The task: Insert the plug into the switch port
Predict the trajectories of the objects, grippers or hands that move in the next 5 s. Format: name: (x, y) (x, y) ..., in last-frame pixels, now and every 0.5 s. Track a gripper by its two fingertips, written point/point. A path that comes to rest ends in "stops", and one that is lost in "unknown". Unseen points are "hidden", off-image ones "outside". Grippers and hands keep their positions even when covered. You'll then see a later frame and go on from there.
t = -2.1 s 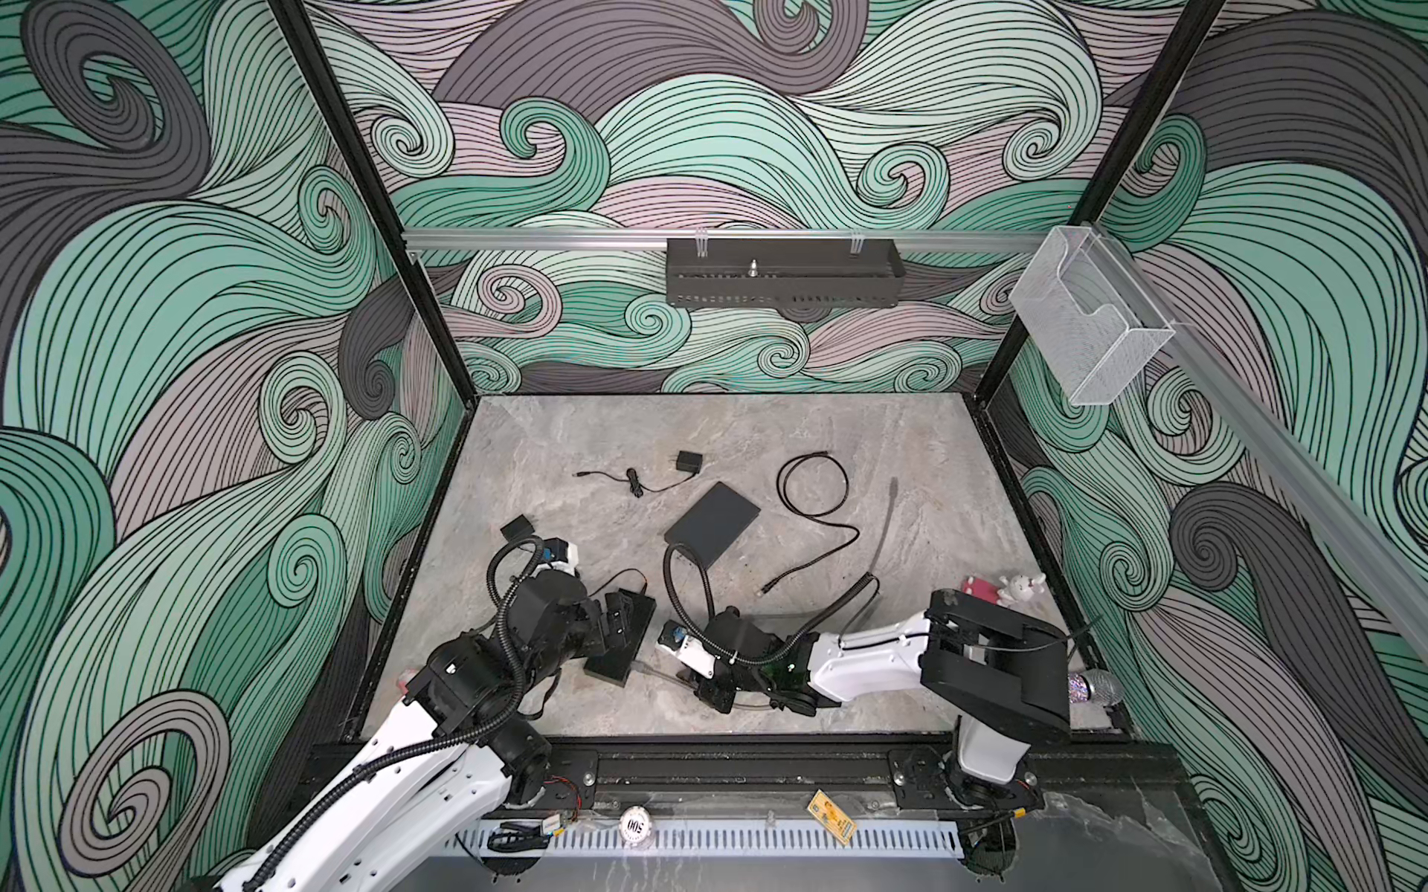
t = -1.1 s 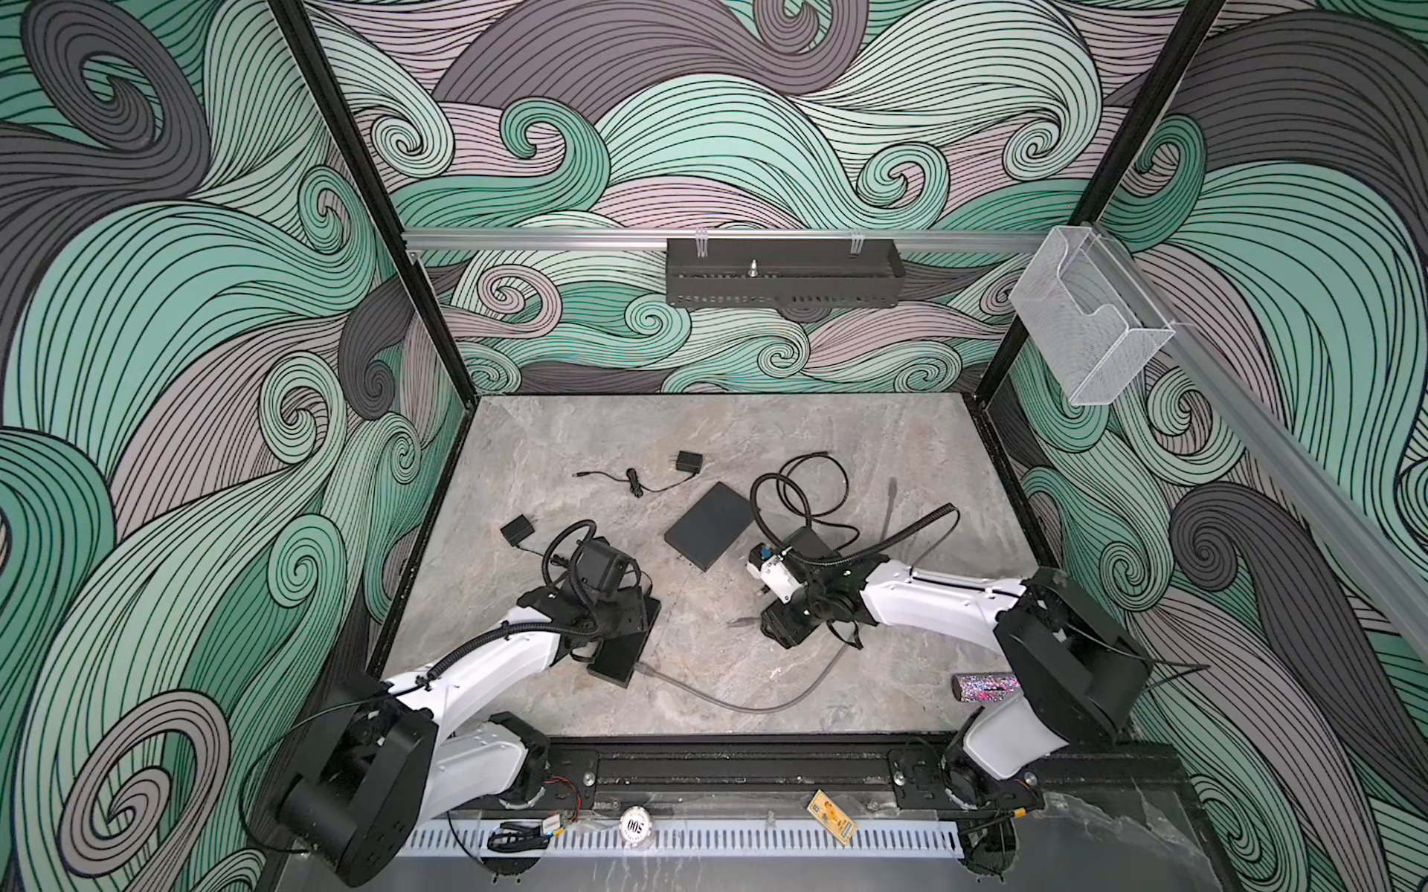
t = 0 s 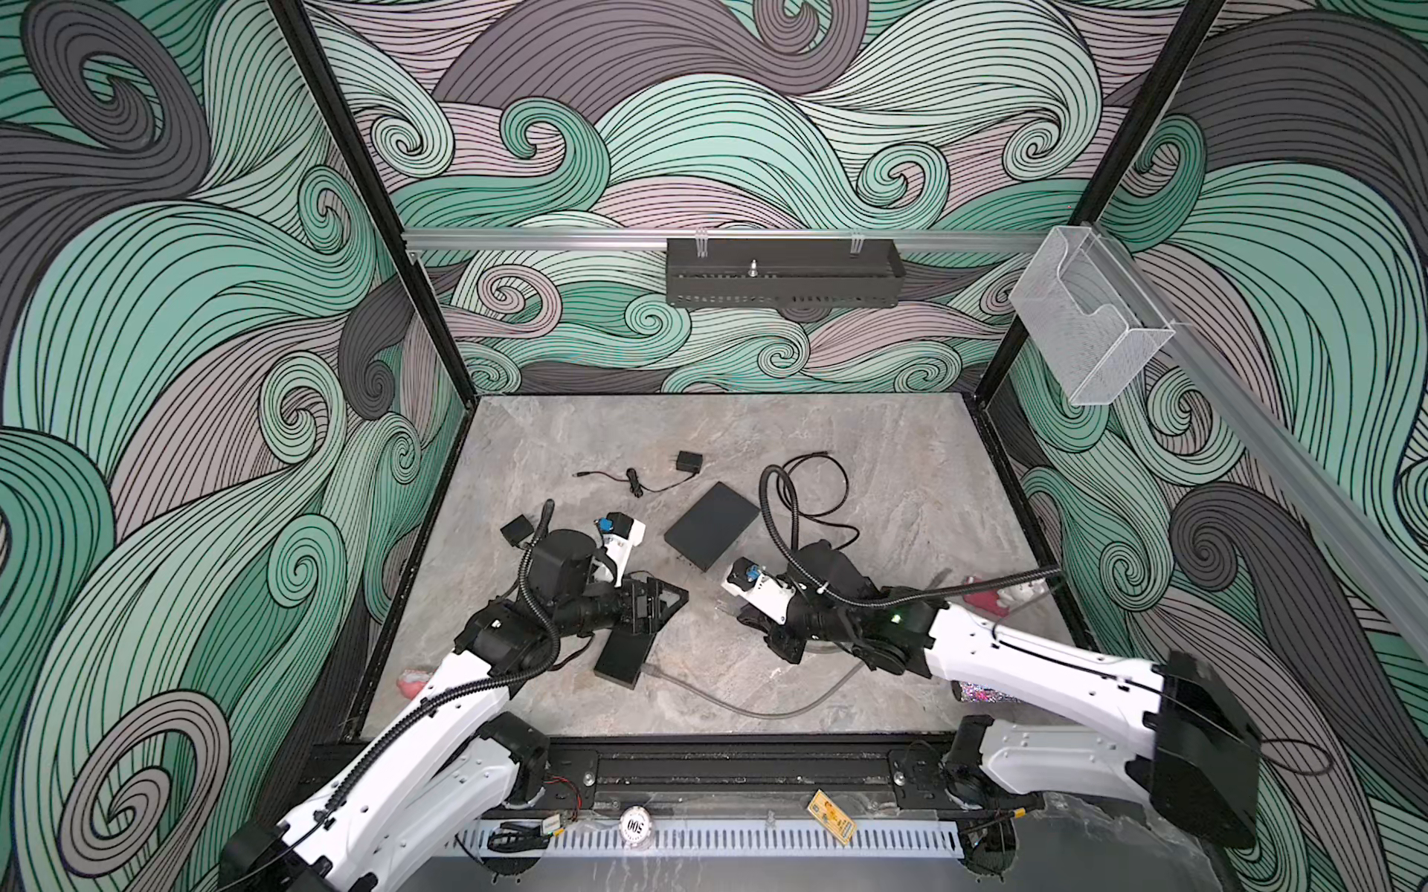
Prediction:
grey ethernet cable: (859, 620) (839, 640) (833, 640) (827, 640) stops
robot's left gripper: (654, 590)/(686, 596) (703, 617)/(705, 667) (711, 630)/(709, 670) (710, 628)/(710, 661) (709, 634)/(709, 651) (708, 639)/(708, 646) stops
robot's right gripper: (741, 617)/(743, 614) (746, 647)/(747, 643) (739, 662)/(740, 657) (732, 649)/(733, 644) (728, 649)/(729, 644) (727, 650)/(728, 646) (724, 665)/(727, 647) (735, 667)/(737, 645) (727, 677)/(729, 657) stops

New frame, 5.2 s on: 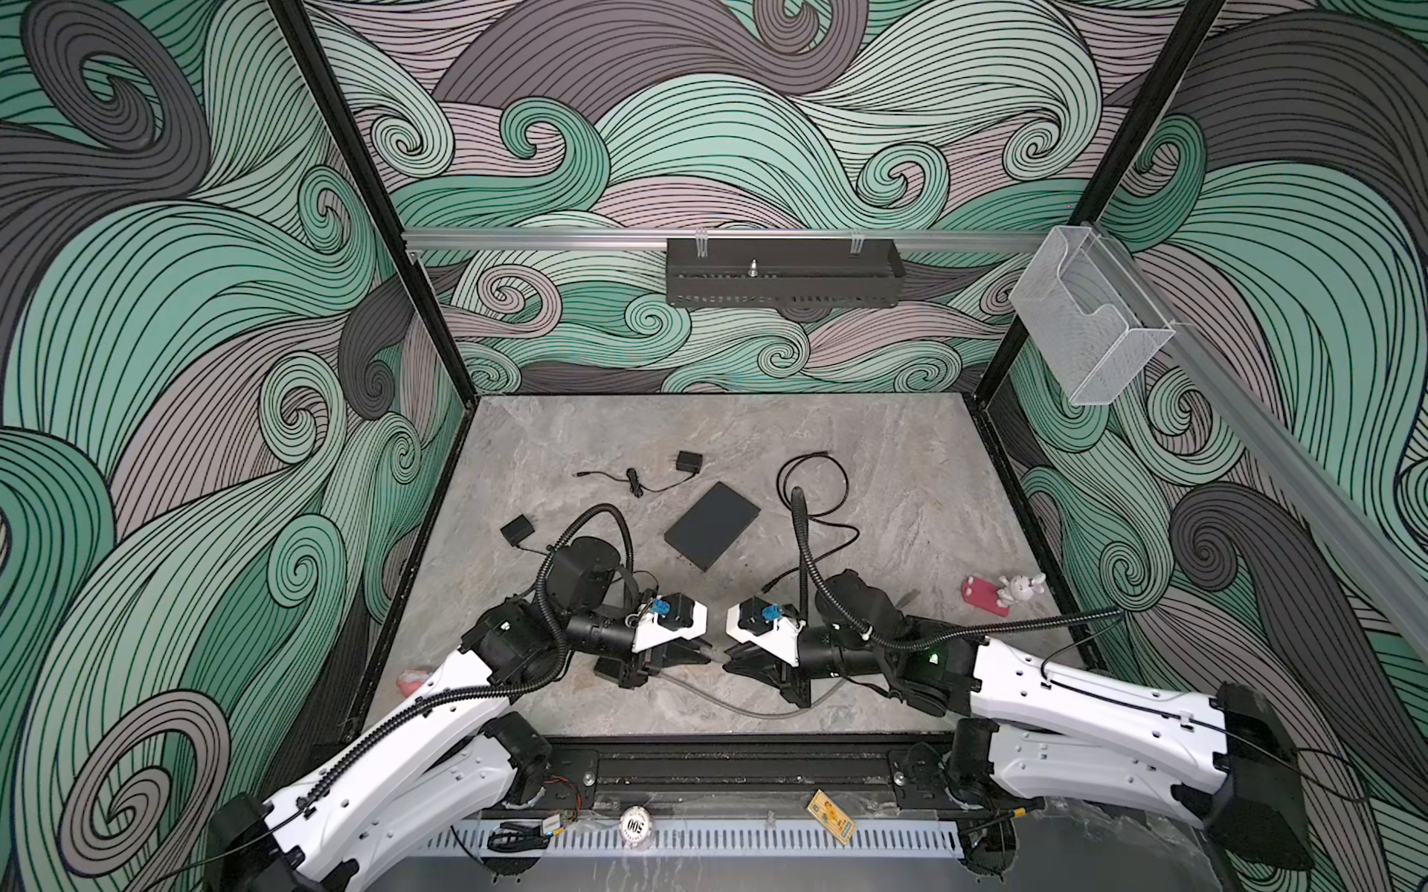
grey ethernet cable: (817, 640) (817, 640) (817, 640) (817, 640) (817, 640) (817, 640) (808, 647) (790, 657) (783, 662) stops
robot's left gripper: (709, 650)/(709, 658) (709, 651)/(709, 658) (710, 652)/(709, 659) (709, 652)/(709, 660) (709, 652)/(709, 659) (706, 616)/(709, 671) (605, 567)/(640, 559) (601, 614)/(624, 603) (608, 615)/(631, 605) stops
robot's right gripper: (724, 669)/(725, 658) (723, 670)/(724, 660) (721, 673)/(722, 661) (721, 672)/(722, 663) (720, 674)/(721, 662) (721, 670)/(721, 662) (705, 644)/(707, 638) (686, 654)/(688, 649) (679, 649)/(681, 645) stops

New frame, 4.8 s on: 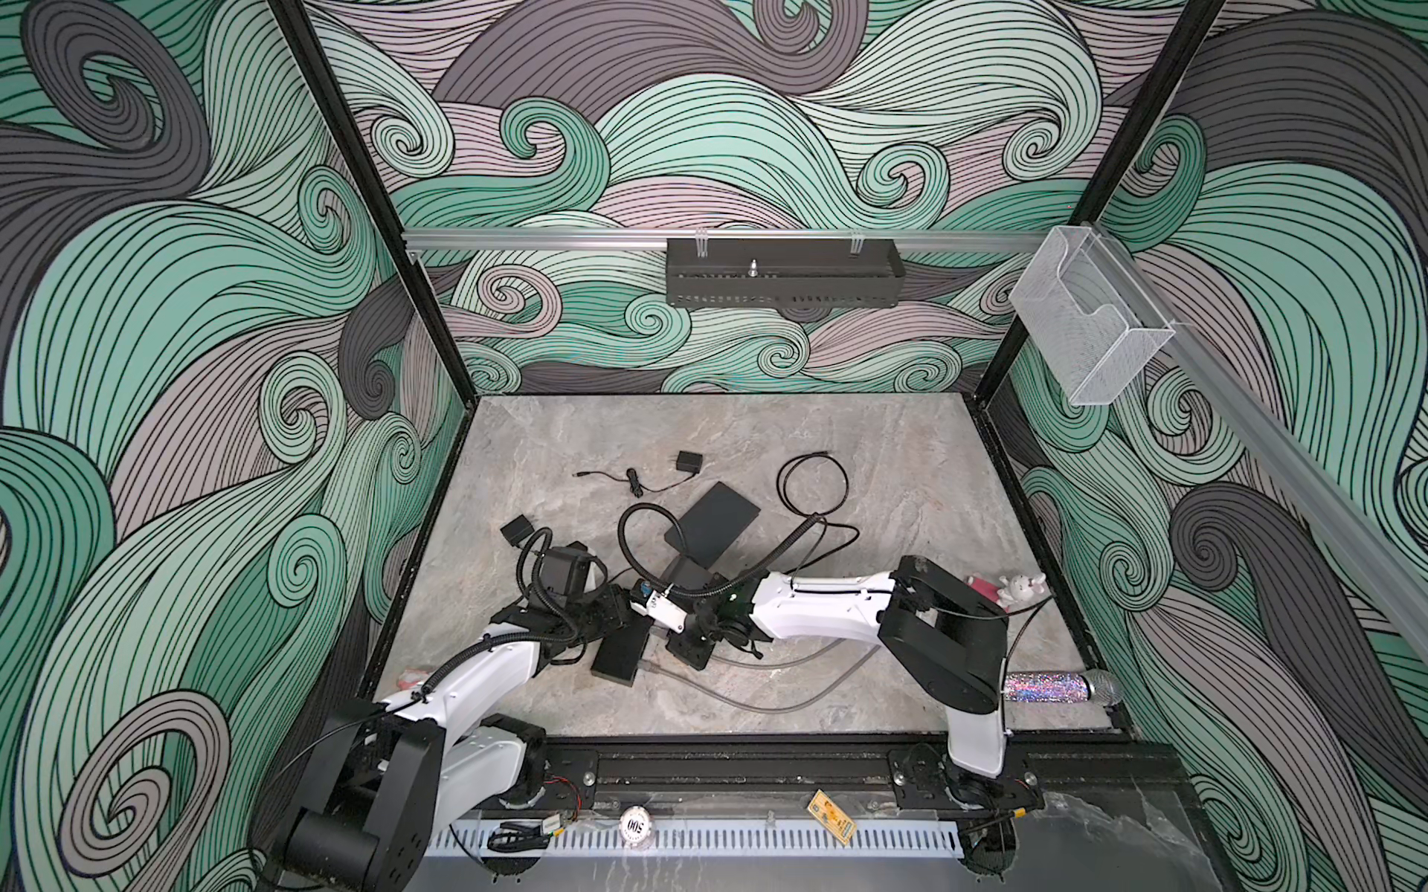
small black network switch: (625, 638) (625, 638) (625, 637) (628, 634) (637, 630) (653, 637) (660, 636) (664, 632) (662, 627) (653, 614) (625, 625)
grey ethernet cable: (779, 660) (779, 660) (779, 660) (780, 660) (786, 658) (800, 658) (805, 658) (809, 658) (808, 656) (802, 648) (783, 656)
grey ethernet cable: (774, 707) (774, 707) (775, 706) (777, 704) (783, 702) (792, 712) (798, 714) (802, 712) (802, 707) (797, 690) (775, 701)
robot's left gripper: (613, 616)/(634, 606) (613, 615)/(634, 606) (613, 615)/(635, 605) (618, 611)/(638, 603) (629, 607)/(648, 601) (648, 611)/(667, 607) (654, 613)/(673, 609) (660, 609)/(678, 606) (660, 609)/(678, 606) (634, 614)/(670, 605) (574, 571)/(614, 556)
robot's right gripper: (675, 644)/(677, 639) (675, 642)/(677, 637) (674, 640)/(677, 635) (675, 640)/(677, 636) (685, 633)/(687, 628) (701, 643)/(703, 638) (704, 639)/(707, 635) (707, 636)/(709, 631) (708, 634)/(710, 630) (695, 622)/(697, 618) (666, 631)/(669, 627)

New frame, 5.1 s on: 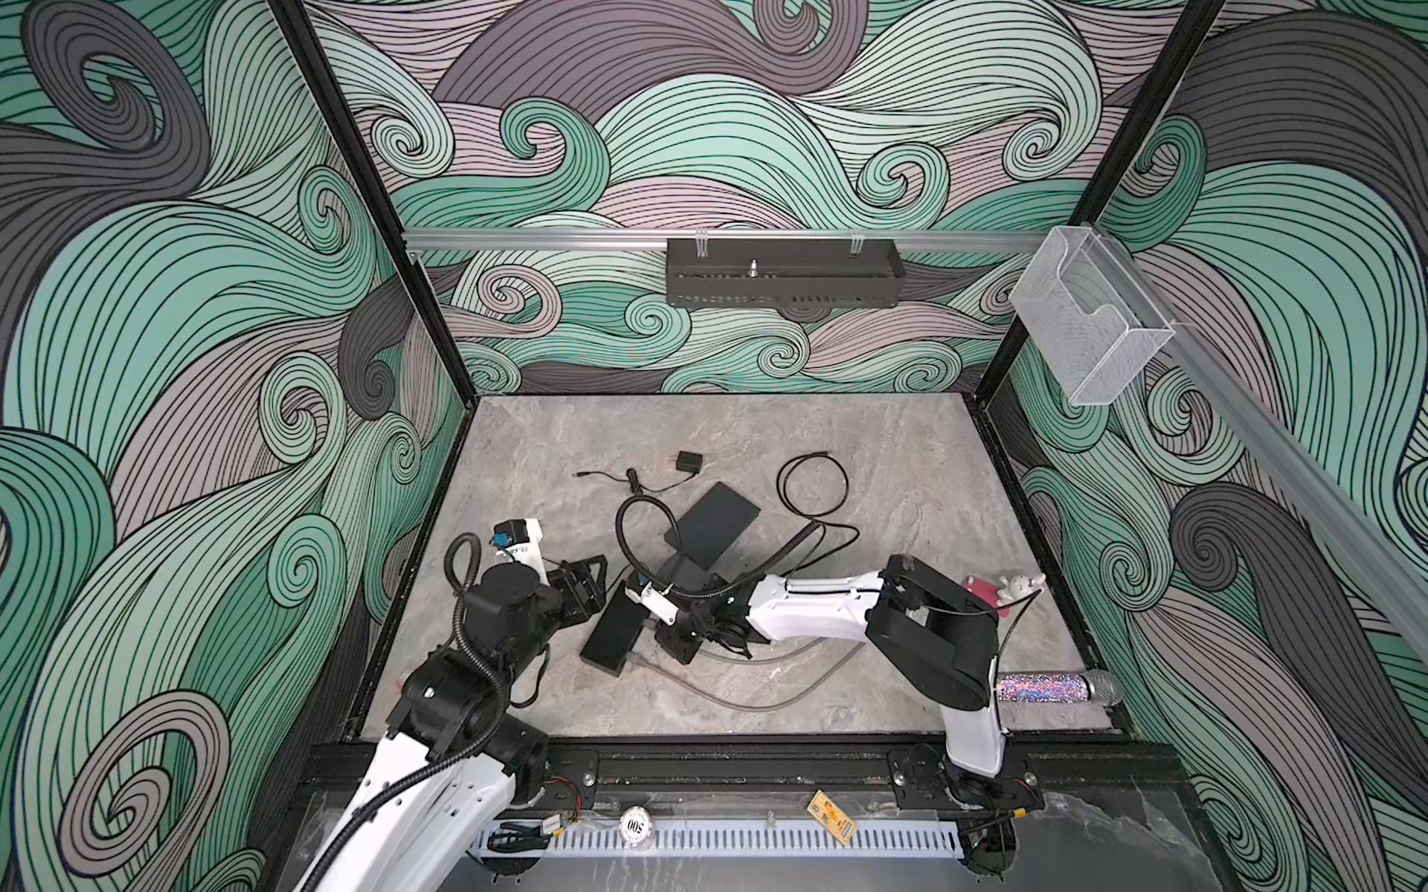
robot's left gripper: (565, 572)/(604, 559) (593, 585)/(629, 575) (621, 565)/(653, 546) (633, 558)/(663, 541) (620, 510)/(655, 502) (609, 512)/(648, 514) (630, 482)/(674, 487) (600, 482)/(644, 483) (588, 469)/(634, 472) stops
robot's right gripper: (660, 636)/(664, 629) (694, 628)/(716, 599) (765, 642)/(798, 603) (773, 632)/(810, 601) (765, 553)/(811, 535) (769, 497)/(820, 485) (730, 472)/(770, 466) (650, 473)/(675, 464) (633, 493)/(654, 482) (622, 482)/(641, 477) (638, 490)/(641, 490)

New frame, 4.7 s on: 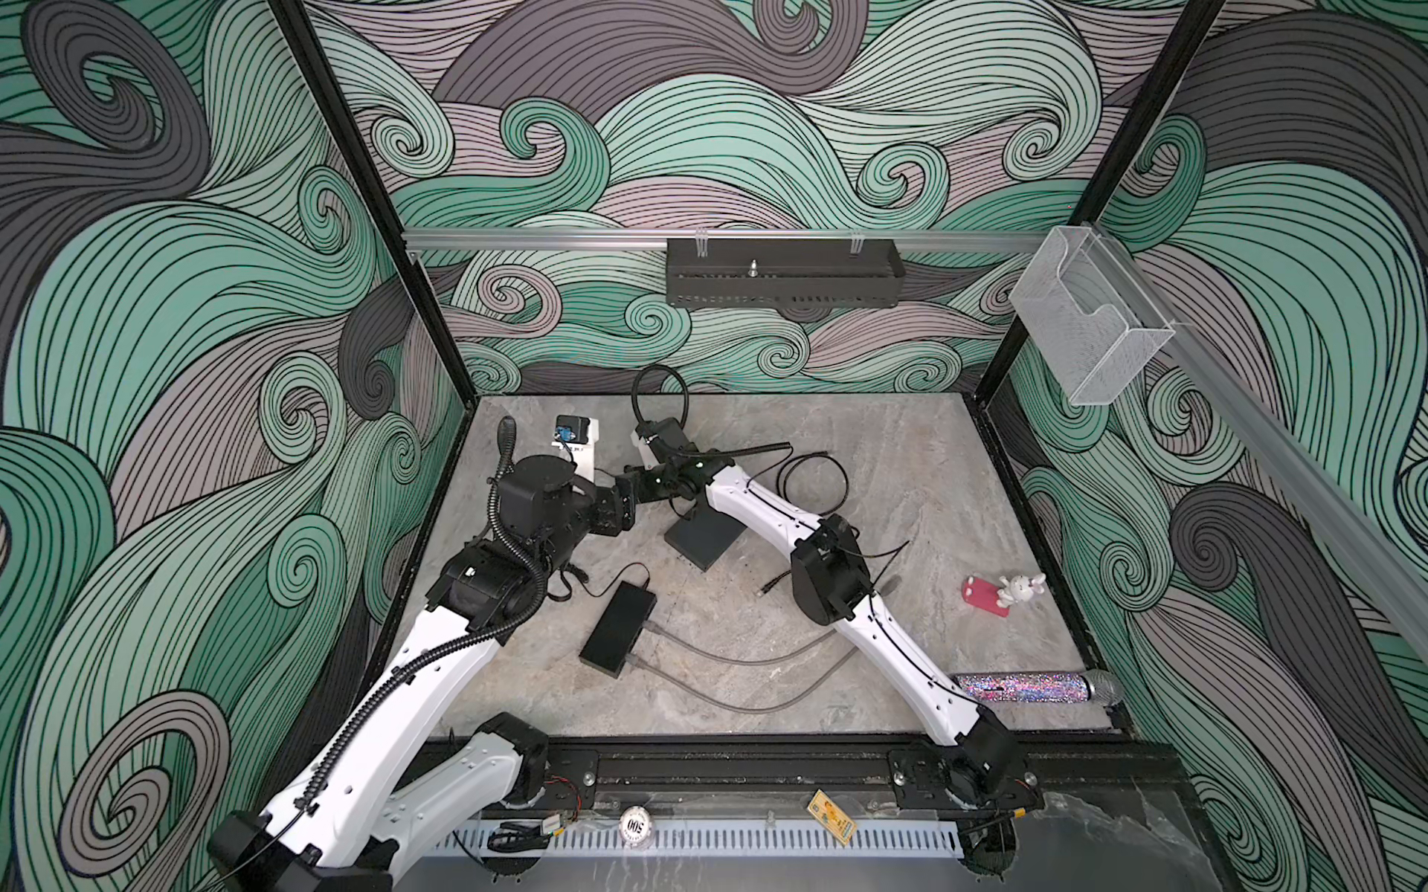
black power adapter with bundled cord: hidden hidden (703, 482) (707, 493) (702, 516) (701, 522) (701, 522) (712, 523) (741, 525) (758, 559) (768, 614)
robot's left gripper: (589, 469)/(636, 475) (588, 469)/(636, 475) (594, 472)/(639, 478) (611, 480)/(653, 487) (566, 476)/(611, 473) (562, 474)/(609, 471) (565, 474)/(612, 473) (565, 476)/(612, 475) (566, 473)/(612, 474) (657, 509)/(685, 534) (732, 571)/(735, 615)
robot's right gripper: (625, 487)/(641, 484) (650, 501)/(653, 500) (720, 504)/(724, 502) (760, 533)/(773, 527) (681, 546)/(692, 531) (660, 539)/(671, 521) (662, 539)/(669, 525) (660, 537)/(661, 532) (699, 532)/(699, 531) (767, 540)/(767, 539) (782, 585)/(782, 584)

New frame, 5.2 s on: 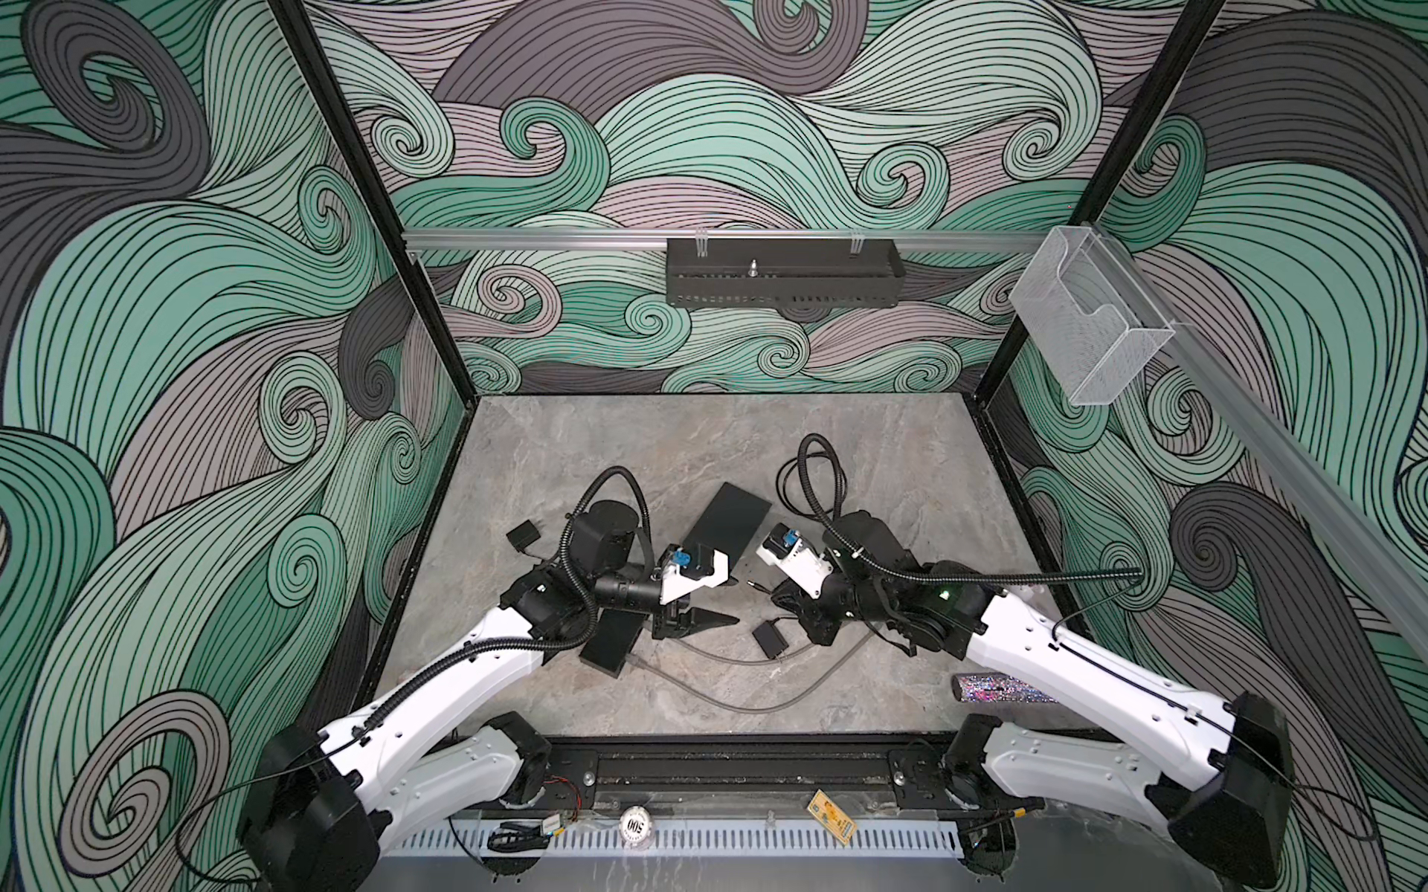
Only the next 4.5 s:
robot's left gripper: (735, 583)/(736, 619) (735, 588)/(735, 623) (735, 597)/(735, 615) (736, 605)/(736, 615) (736, 610)/(736, 612) (736, 613)/(736, 615) (738, 625)/(738, 627) stops
robot's right gripper: (775, 600)/(775, 599) (759, 615)/(759, 614) (757, 619)/(758, 618) (757, 619)/(758, 618) (757, 620)/(757, 619) (756, 628)/(759, 616) (765, 636)/(769, 618) (760, 643)/(762, 630) (753, 647)/(754, 640) (753, 647)/(753, 642)

